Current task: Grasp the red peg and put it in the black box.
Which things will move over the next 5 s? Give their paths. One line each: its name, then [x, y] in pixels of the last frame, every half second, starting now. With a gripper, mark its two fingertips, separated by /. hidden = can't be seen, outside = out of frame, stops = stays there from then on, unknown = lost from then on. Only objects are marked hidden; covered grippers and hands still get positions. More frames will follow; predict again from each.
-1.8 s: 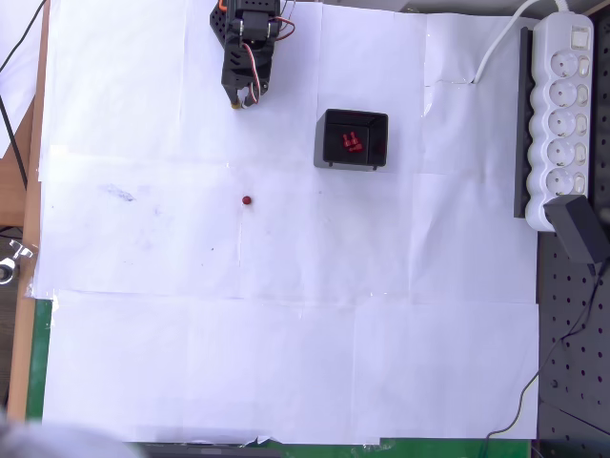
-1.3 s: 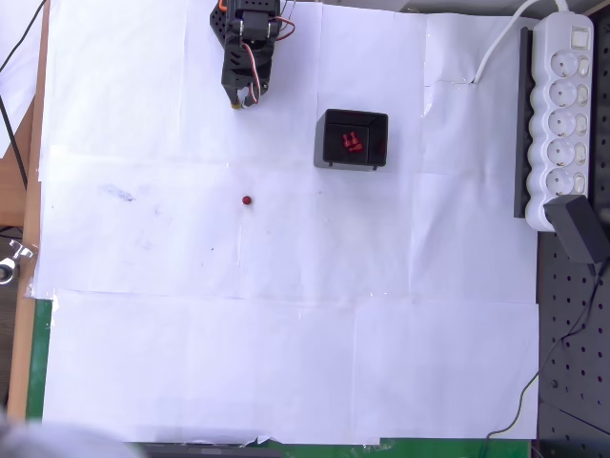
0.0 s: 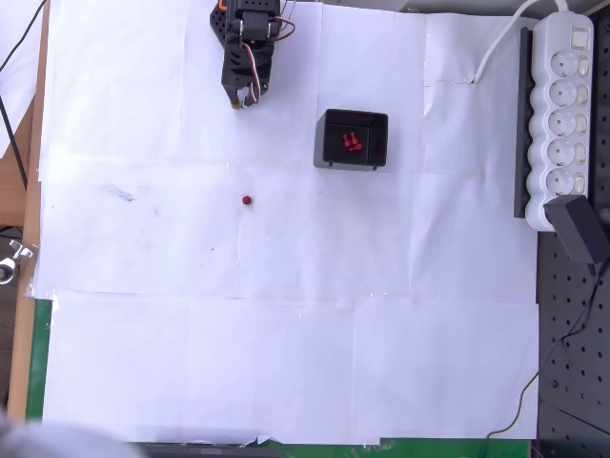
black robot gripper: [235, 106]/[244, 106] [235, 106]/[243, 106] [242, 107]/[250, 106] [242, 138]/[250, 137] [238, 163]/[246, 163] [233, 176]/[242, 176] [230, 170]/[237, 170] [232, 171]/[242, 170] [232, 179]/[258, 178] [232, 188]/[273, 185] [233, 194]/[277, 191]

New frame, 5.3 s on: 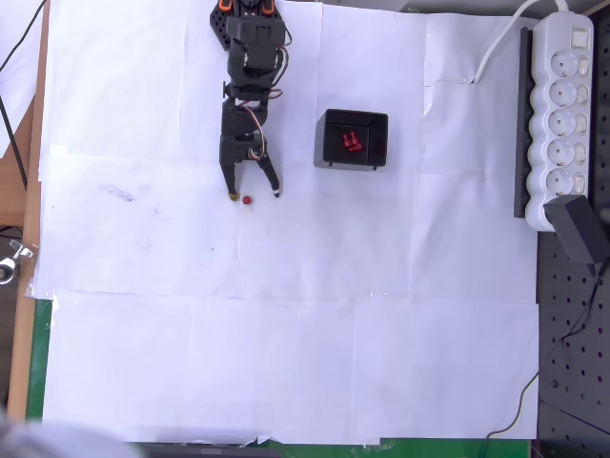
red peg: [247, 200] [247, 200] [247, 200] [243, 200] [239, 199] [235, 198] [252, 183] [299, 151] [340, 133] stops
black robot gripper: [234, 198]/[277, 195] [234, 199]/[277, 198] [234, 199]/[275, 199] [234, 199]/[256, 200] [231, 198]/[245, 199] [227, 196]/[241, 198] [244, 182]/[259, 183] [293, 150]/[307, 149] [332, 130]/[346, 130] [327, 129]/[339, 127] [311, 132]/[321, 129]

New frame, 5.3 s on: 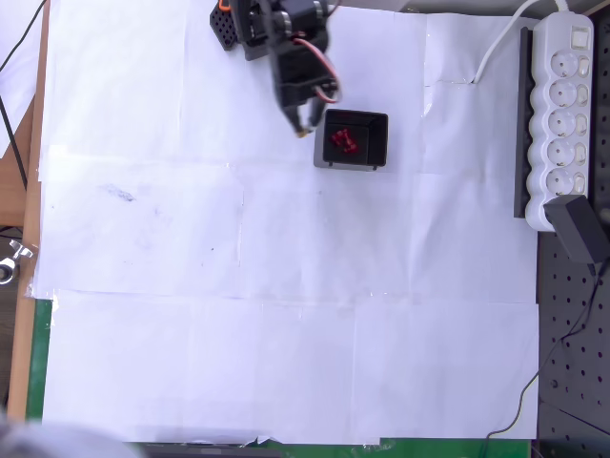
black robot gripper: [301, 134]/[311, 130] [261, 115]/[269, 113] [244, 107]/[252, 105] [241, 106]/[249, 106] stops

